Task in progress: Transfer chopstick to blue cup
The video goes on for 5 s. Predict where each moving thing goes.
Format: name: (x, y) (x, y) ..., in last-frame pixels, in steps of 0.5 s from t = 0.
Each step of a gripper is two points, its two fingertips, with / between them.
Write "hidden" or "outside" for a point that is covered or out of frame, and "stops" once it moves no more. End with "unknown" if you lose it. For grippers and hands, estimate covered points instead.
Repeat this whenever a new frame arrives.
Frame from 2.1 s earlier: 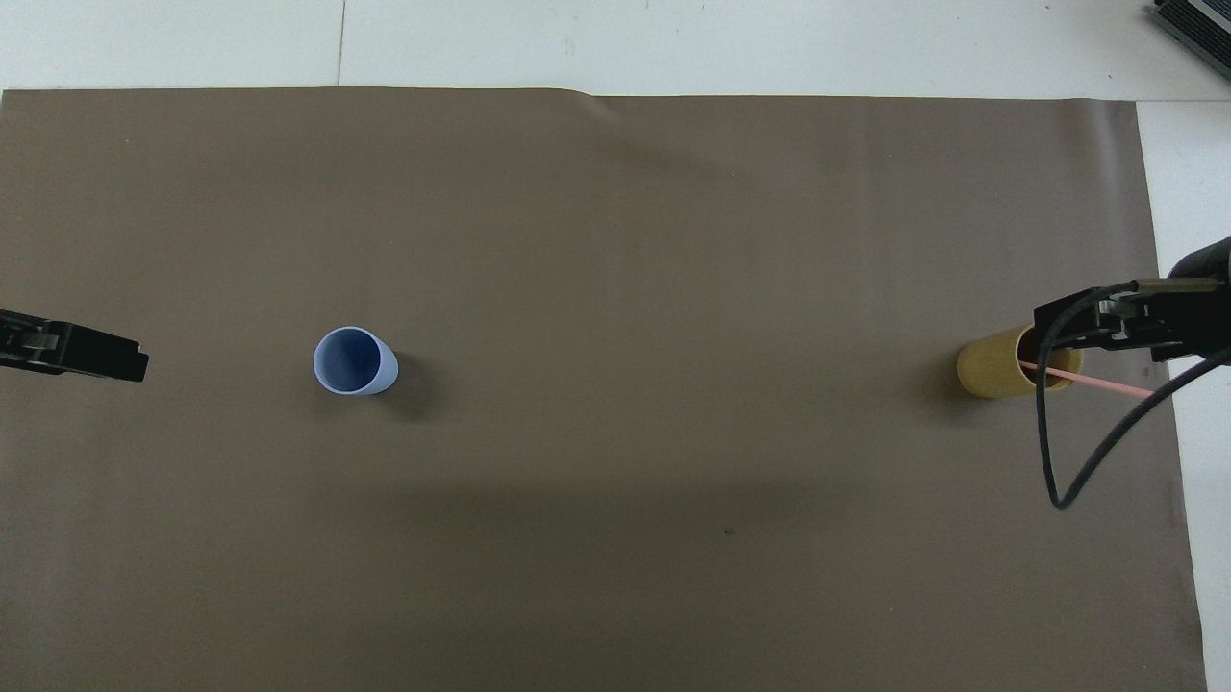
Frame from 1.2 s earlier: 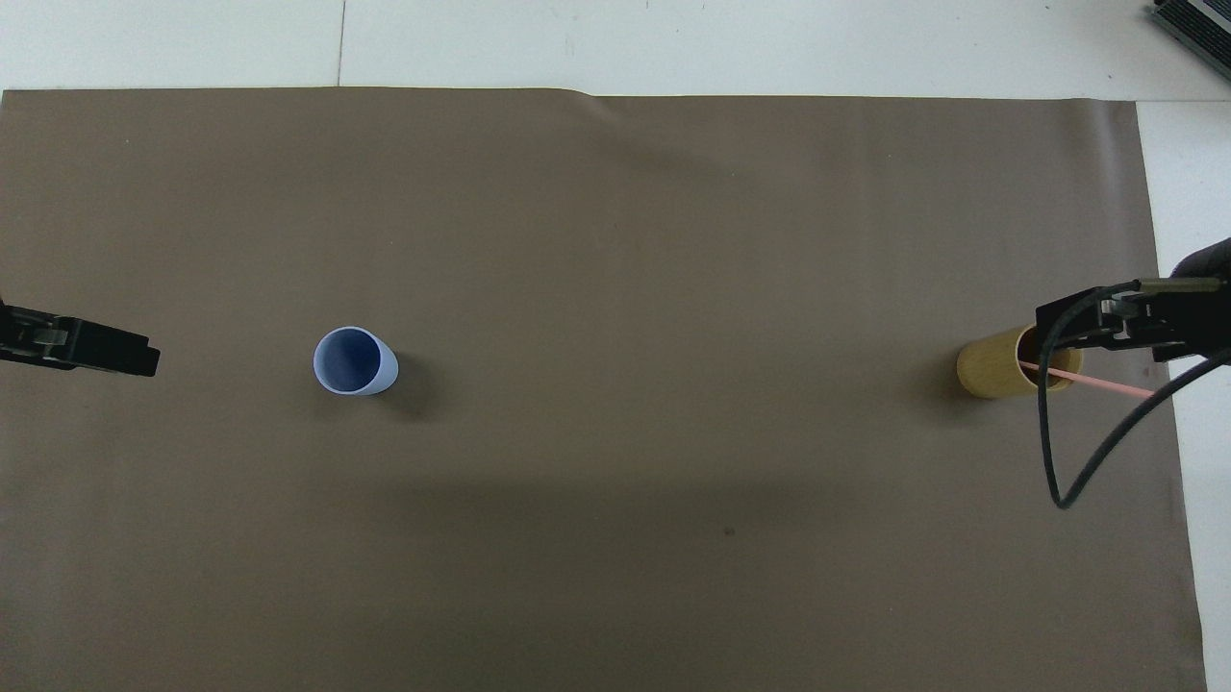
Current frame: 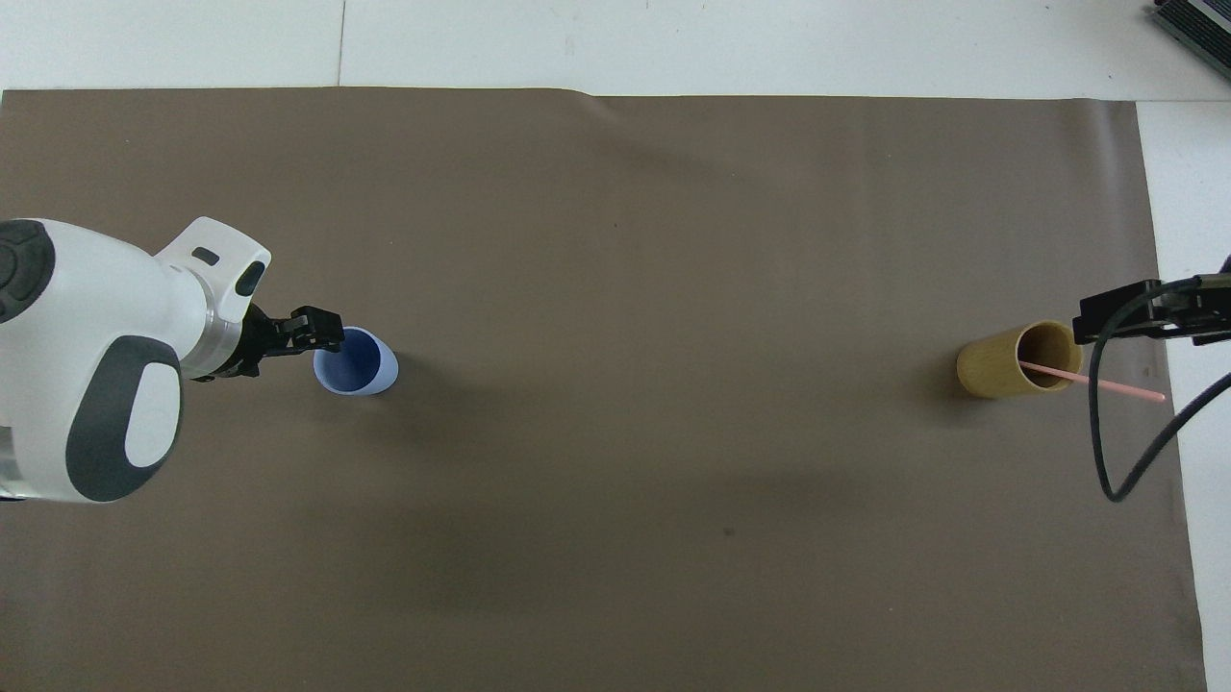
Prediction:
blue cup: (356, 361) (356, 361) (356, 361) (360, 341) (461, 351) (597, 365) (644, 378) (652, 390) stops
pink chopstick: (1079, 377) (1079, 377) (1079, 377) (1079, 377) (1079, 377) (1079, 377) (1079, 377) (1079, 377) (1078, 372) (1094, 355) (1127, 328)
robot's left gripper: (329, 339)/(253, 362) (351, 350)/(281, 376) (340, 363)/(309, 375) (330, 347)/(327, 348) (424, 347)/(420, 348) (567, 363)/(563, 363) (611, 373)/(608, 373) (621, 386)/(618, 386) (619, 389)/(616, 389) (617, 386)/(610, 386) (639, 384)/(587, 385)
robot's right gripper: (1194, 330)/(1083, 329) (1193, 329)/(1081, 329) (1194, 329)/(1082, 329) (1194, 329)/(1082, 329) (1205, 331)/(1093, 330) (1202, 314)/(1103, 325) (1225, 344)/(1148, 346) (1179, 398)/(1116, 392) (1134, 391)/(1123, 390) (1128, 372)/(1121, 371) (1200, 339)/(1192, 338)

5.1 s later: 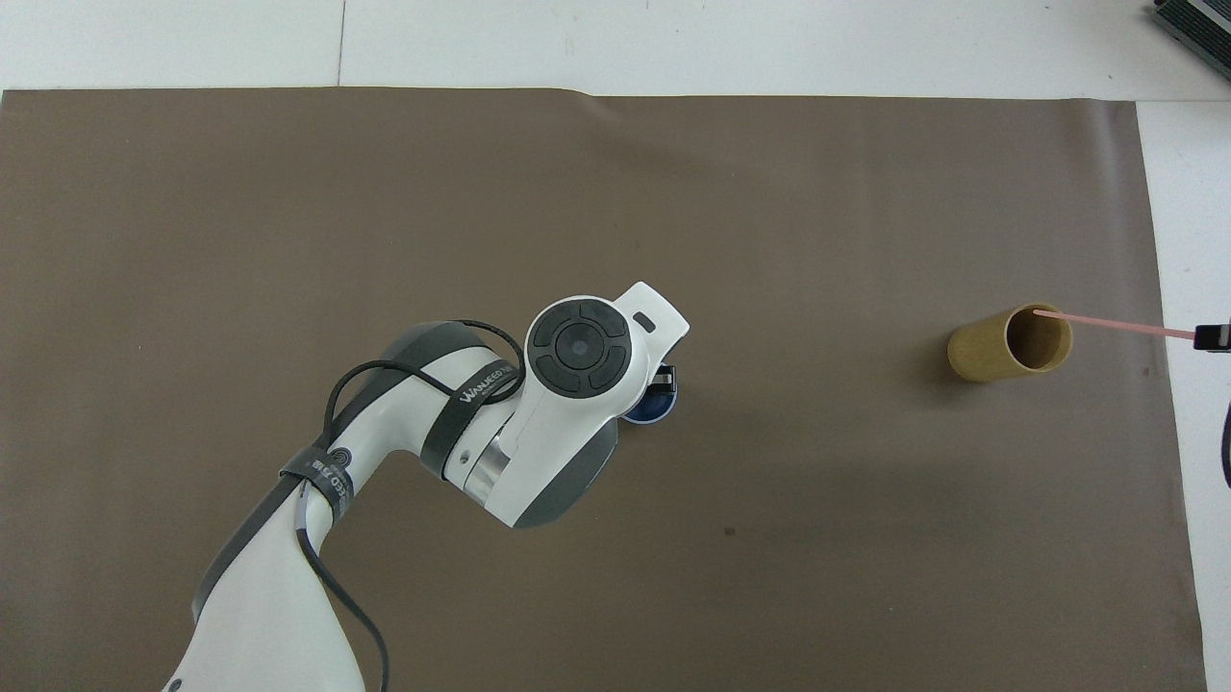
pink chopstick: (1131, 325) (1056, 345) (853, 360) (719, 386) (680, 424) (677, 427) stops
robot's left gripper: (643, 382)/(582, 383) (579, 337)/(500, 348) (417, 324)/(330, 333) (263, 332)/(171, 331) (180, 351)/(74, 347) (138, 353)/(24, 349) (137, 355)/(24, 348) (134, 353)/(20, 346) (128, 351)/(13, 343) stops
robot's right gripper: (1212, 337)/(1204, 336) (1120, 350)/(1109, 346) (890, 365)/(883, 356) (735, 393)/(729, 385) (693, 430)/(686, 423) (697, 433)/(690, 427) (698, 430)/(691, 424) (703, 430)/(692, 420) (715, 426)/(699, 412) (875, 365)/(794, 338) (1026, 344)/(923, 336)

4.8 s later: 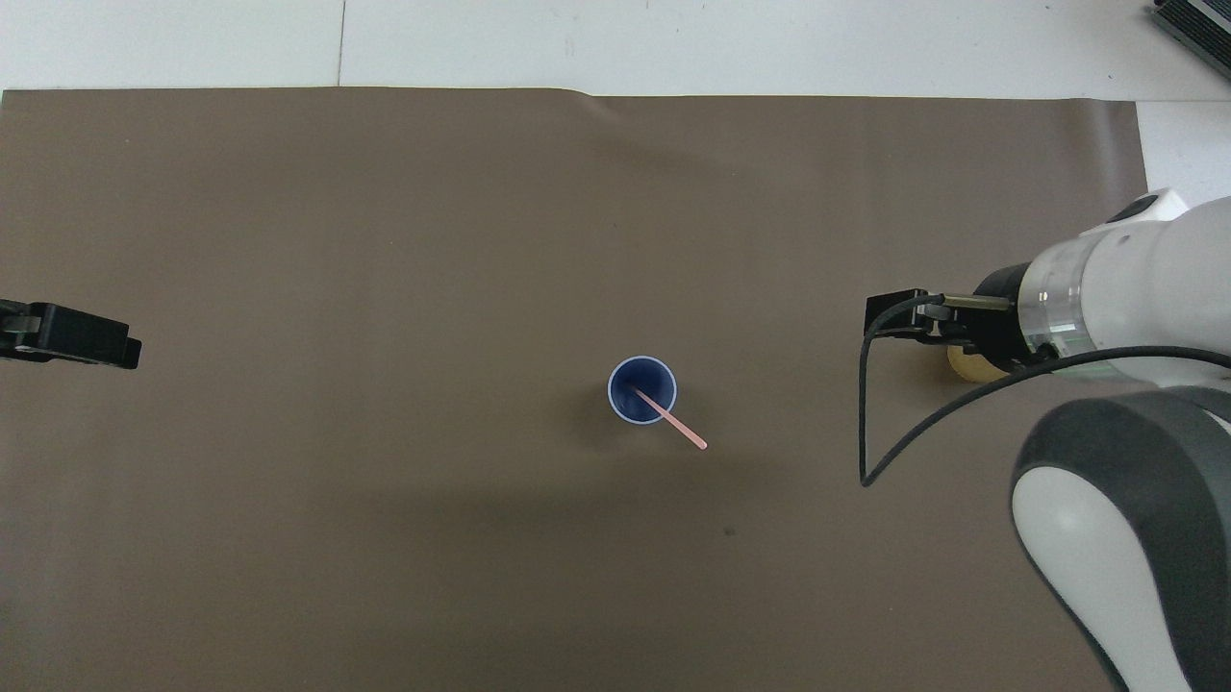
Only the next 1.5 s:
robot's right gripper: (959, 341)/(868, 326) (1055, 355)/(946, 347) (1069, 336)/(965, 346) (1051, 338)/(951, 348)

